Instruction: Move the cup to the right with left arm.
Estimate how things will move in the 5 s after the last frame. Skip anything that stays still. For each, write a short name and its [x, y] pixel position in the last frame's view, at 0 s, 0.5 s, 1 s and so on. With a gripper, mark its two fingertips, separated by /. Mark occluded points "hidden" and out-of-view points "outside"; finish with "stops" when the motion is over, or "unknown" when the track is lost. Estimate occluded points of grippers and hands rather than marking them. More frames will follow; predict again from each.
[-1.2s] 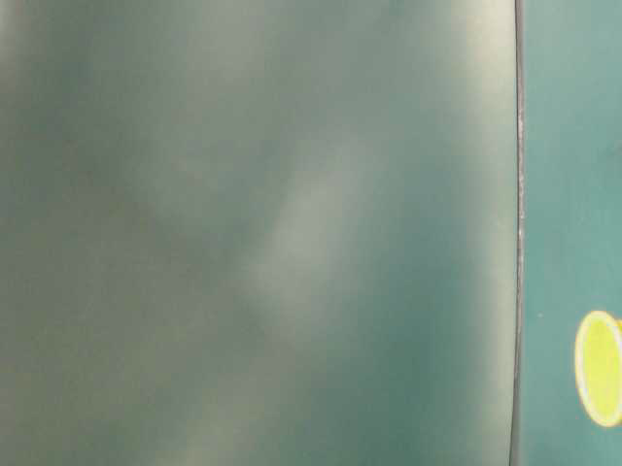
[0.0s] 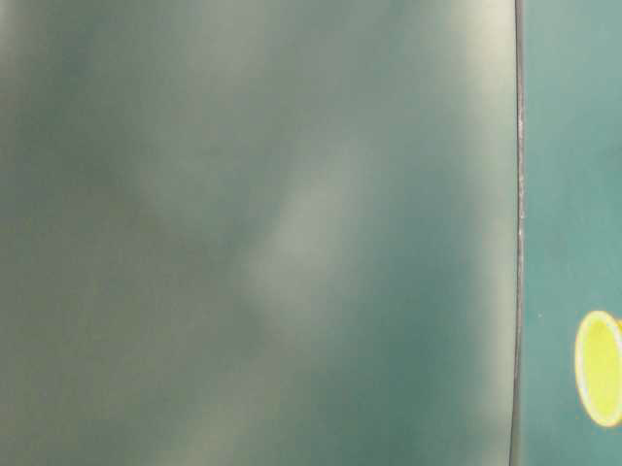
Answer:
yellow-orange plastic cup: [605, 369] [605, 369] [605, 369] [605, 369] [605, 365] [606, 347] [605, 330] [578, 324] [549, 258] [520, 178] [490, 98]
black robot gripper: outside outside [561, 437]/[590, 459] [601, 411]/[620, 438] [611, 383]/[620, 412] [612, 349]/[620, 377] [606, 334]/[620, 357] [563, 322]/[603, 329] [529, 254]/[569, 252] [498, 174]/[533, 165] [466, 94]/[498, 77]

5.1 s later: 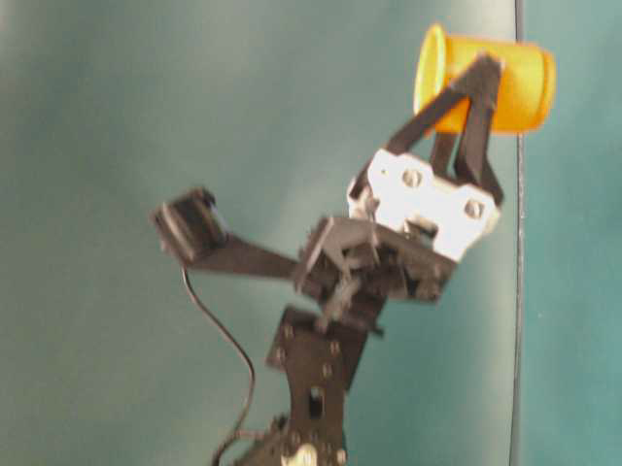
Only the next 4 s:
yellow-orange plastic cup: [485, 84] [486, 2] hidden hidden hidden hidden hidden hidden hidden
black robot gripper: [461, 80]/[491, 61] [464, 0]/[492, 0] outside outside outside outside outside outside outside

